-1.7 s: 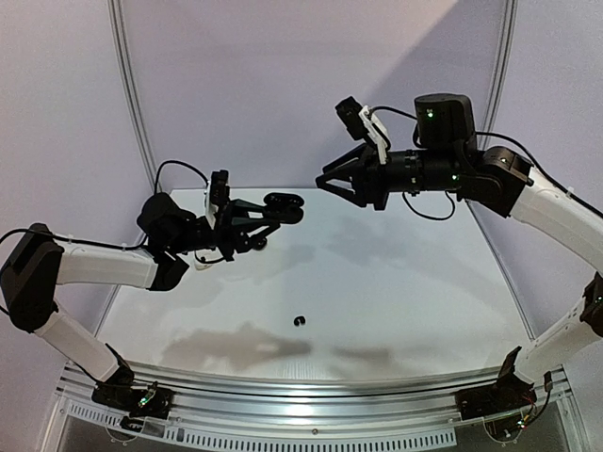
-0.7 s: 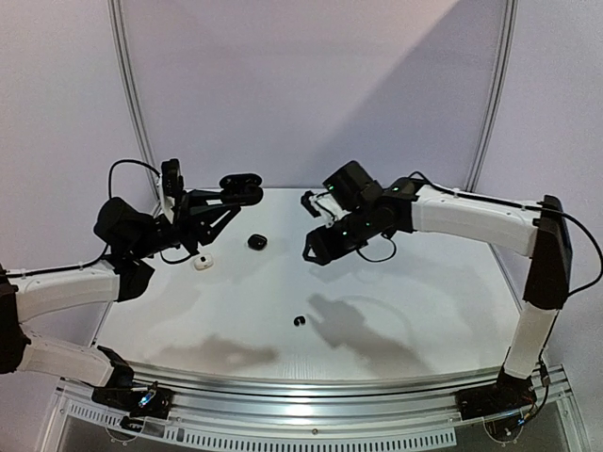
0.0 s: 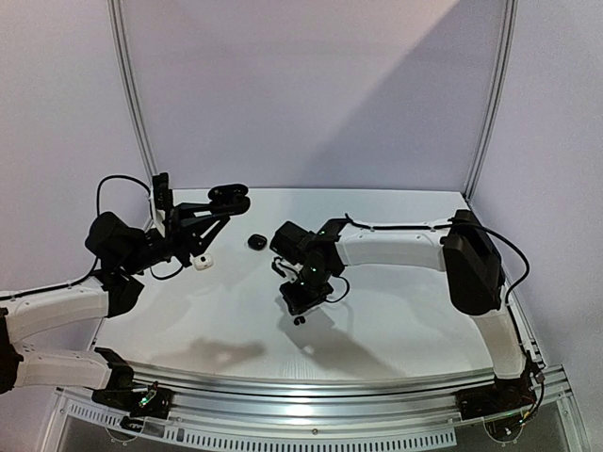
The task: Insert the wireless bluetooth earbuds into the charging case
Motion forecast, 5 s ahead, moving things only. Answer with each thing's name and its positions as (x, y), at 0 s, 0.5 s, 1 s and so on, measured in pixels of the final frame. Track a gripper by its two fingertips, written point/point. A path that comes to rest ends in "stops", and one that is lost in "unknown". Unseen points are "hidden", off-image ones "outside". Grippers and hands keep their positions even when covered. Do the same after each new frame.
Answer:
small black earbud: (300, 321) (300, 321) (300, 321) (300, 321) (300, 321) (299, 323) (299, 327) (299, 331) (303, 333) (308, 331) hidden
robot's right gripper: (292, 312)/(301, 308) (297, 316)/(303, 313) (298, 314)/(303, 312) (299, 317)/(303, 315) (298, 320)/(304, 317) (299, 321)/(307, 317) (297, 328)/(304, 325) (298, 332)/(302, 331) (303, 334)/(305, 333) (309, 322)/(309, 322) (301, 253)/(301, 253)

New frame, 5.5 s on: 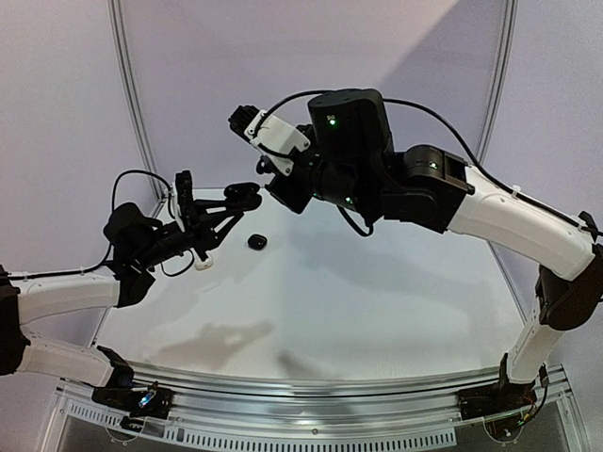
robot's left gripper: (238, 204)/(241, 211) (240, 200)/(243, 208) (239, 196)/(242, 204) (237, 193)/(241, 200) (237, 191)/(241, 198) (236, 190)/(240, 196) (236, 191)/(241, 197) (236, 191)/(241, 197) (238, 194)/(242, 200) (240, 196)/(244, 203) (240, 198)/(244, 205)
robot's right gripper: (263, 160)/(263, 160) (231, 177)/(231, 177) (227, 181)/(227, 181) (231, 171)/(231, 171) (231, 175)/(231, 175) (232, 177)/(232, 177) (232, 179)/(232, 179) (232, 180)/(232, 180) (233, 187)/(236, 183) (237, 189)/(239, 187) (235, 192)/(241, 183)

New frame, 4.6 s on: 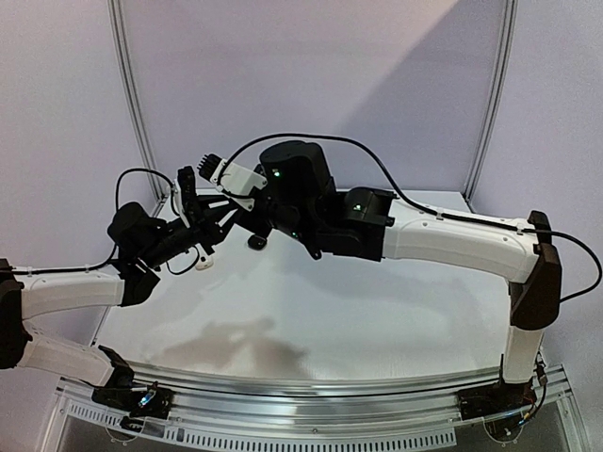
black oval charging case: (244, 195) (245, 196) (244, 195) (242, 193) (239, 190) (239, 189) (244, 191) (248, 200) (251, 211) (254, 220) (255, 224)
robot's left gripper: (240, 196)/(244, 203) (240, 198)/(244, 205) (240, 198)/(244, 205) (240, 198)/(244, 205) (238, 194)/(242, 201) (237, 194)/(241, 201) (239, 196)/(242, 203) (244, 209)/(246, 218) (247, 218)/(247, 229) (249, 222)/(249, 235) (249, 225)/(249, 237)
robot's right gripper: (237, 190)/(239, 187) (235, 192)/(241, 183) (236, 192)/(242, 181) (238, 194)/(244, 182) (234, 200)/(243, 184) (233, 191)/(243, 173) (240, 169)/(247, 159) (258, 175)/(261, 169) (251, 190)/(257, 178) (247, 184)/(255, 174) (251, 191)/(258, 182)

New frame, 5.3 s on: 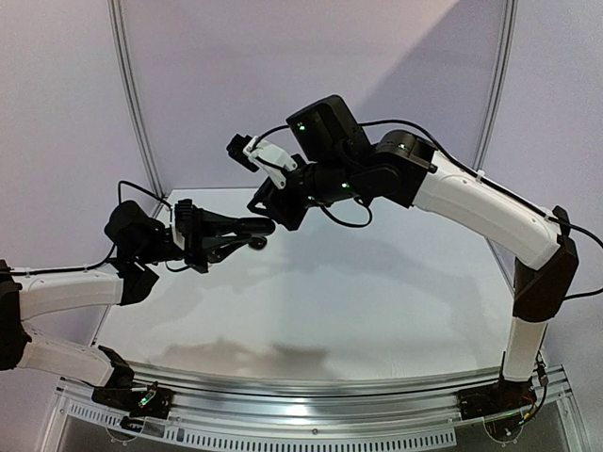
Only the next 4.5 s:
black oval charging case: (255, 226) (255, 223) (255, 219) (257, 216) (257, 219) (251, 254) (248, 270) stops
robot's left gripper: (249, 223)/(249, 236) (249, 222)/(249, 233) (251, 221)/(250, 230) (251, 221)/(251, 230) (253, 206)/(256, 208) (243, 258)/(247, 254) (239, 276)/(248, 265) (220, 275)/(243, 255) (174, 218)/(202, 212) (140, 248)/(170, 245)
robot's right gripper: (249, 209)/(255, 200) (255, 204)/(263, 193) (249, 182)/(262, 166) (254, 216)/(260, 207) (305, 195)/(325, 183) (329, 207)/(352, 200) (330, 212)/(353, 208) (350, 200)/(382, 203) (462, 240)/(489, 261) (494, 243)/(517, 267)

